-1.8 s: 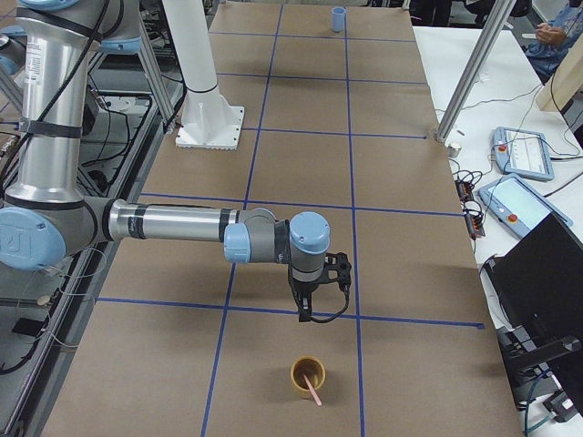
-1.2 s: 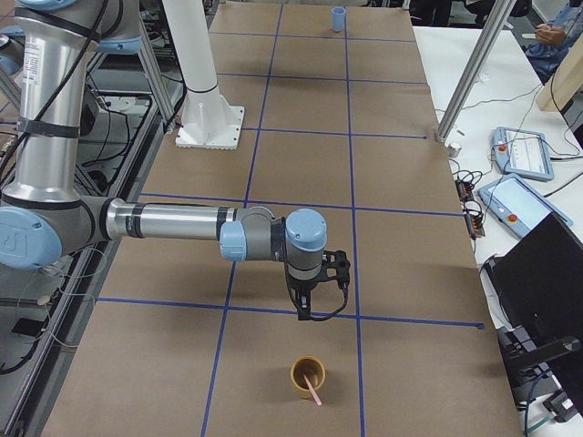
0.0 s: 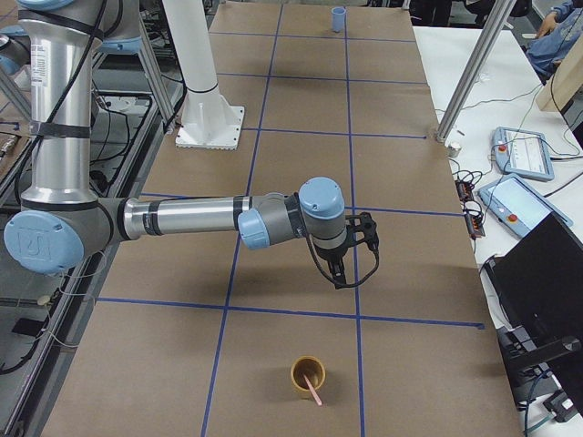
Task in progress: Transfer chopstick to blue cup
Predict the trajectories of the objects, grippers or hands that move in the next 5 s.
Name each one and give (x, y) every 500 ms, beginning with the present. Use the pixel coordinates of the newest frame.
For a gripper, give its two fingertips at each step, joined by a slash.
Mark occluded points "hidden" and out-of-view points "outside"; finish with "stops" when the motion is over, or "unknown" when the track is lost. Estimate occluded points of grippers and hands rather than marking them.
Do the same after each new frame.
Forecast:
blue cup: (338, 19) (338, 19) (338, 19) (338, 19) (338, 19) (341, 16) (346, 11) (343, 28) (337, 56) (323, 81) (309, 107)
right gripper: outside outside (340, 5)/(340, 2) (339, 7)/(339, 4) (338, 11)/(338, 8) (341, 9)/(341, 6) (346, 4)/(346, 2) (344, 20)/(344, 17) (338, 47)/(338, 43) (324, 73)/(324, 68) (309, 98)/(309, 94)

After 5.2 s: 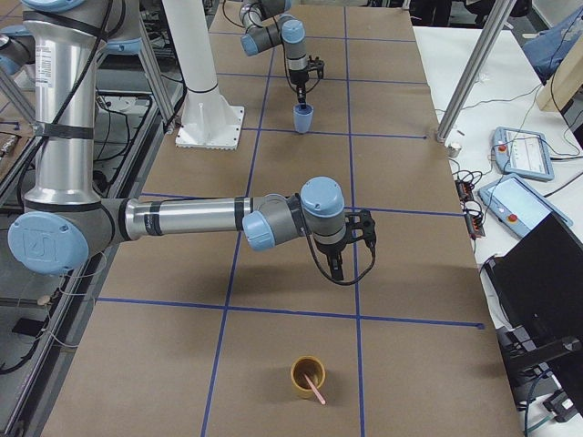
left gripper: (338, 280)/(338, 273) (337, 281)/(337, 274) (337, 282)/(337, 275) (336, 283)/(336, 276) (319, 302)/(320, 294) (302, 324)/(304, 316) (282, 351)/(288, 344) (273, 373)/(282, 366) (280, 386)/(290, 379) (286, 399)/(298, 392) (293, 407)/(306, 401)
right gripper: (302, 109)/(302, 105) (309, 97)/(309, 92) (316, 84)/(316, 79) (323, 71)/(323, 66) outside outside outside outside outside outside outside

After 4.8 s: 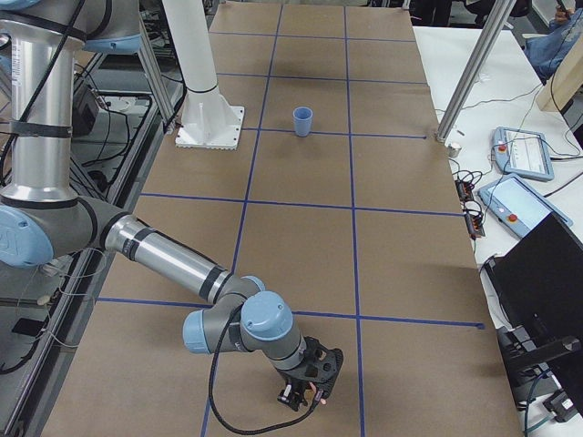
pink chopstick: (313, 389) (313, 389) (313, 389) (314, 386) (314, 383) (318, 374) (323, 359) (343, 310) (369, 246) (383, 184) (355, 132)
yellow-brown cup: (308, 377) hidden hidden hidden (298, 383) stops
left gripper: (291, 407)/(303, 401) (297, 408)/(309, 402) (304, 408)/(314, 403) (308, 402)/(316, 397) (312, 395)/(318, 392) (321, 380)/(325, 377) (332, 360)/(336, 356) (352, 308)/(356, 304) (376, 242)/(379, 238) (390, 178)/(393, 173) (370, 121)/(372, 117)

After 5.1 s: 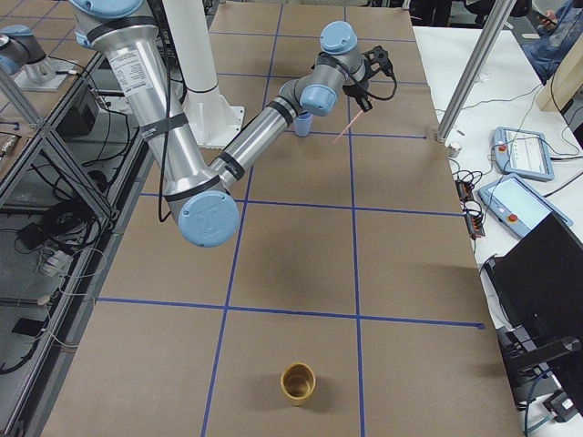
pink chopstick: (351, 124) (338, 108) (326, 93) (318, 89) (314, 94) (310, 100) (309, 103) (309, 105) stops
left gripper: (366, 111)/(368, 107) (350, 95)/(351, 92) (334, 79)/(335, 76) (324, 74)/(325, 71) (321, 80)/(321, 77) (317, 86)/(318, 83) (315, 89)/(316, 87) (324, 95)/(325, 92) (339, 102)/(340, 98) (354, 109)/(355, 104) (368, 176)/(370, 171)

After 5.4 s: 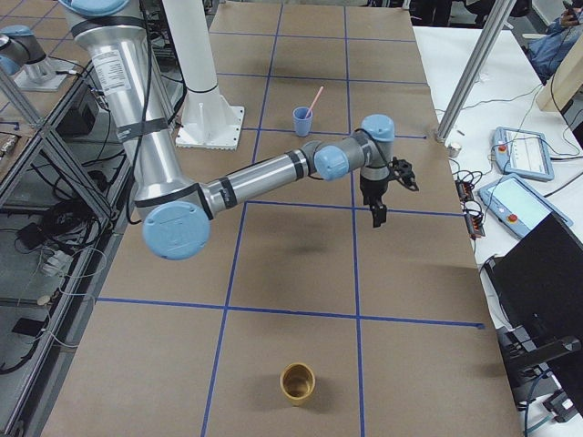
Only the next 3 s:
left gripper: (377, 227)/(381, 221) (355, 271)/(358, 264) (332, 314)/(334, 307) (317, 337)/(319, 329) (311, 340)/(313, 332) (308, 343)/(310, 334) (305, 344)/(307, 336)

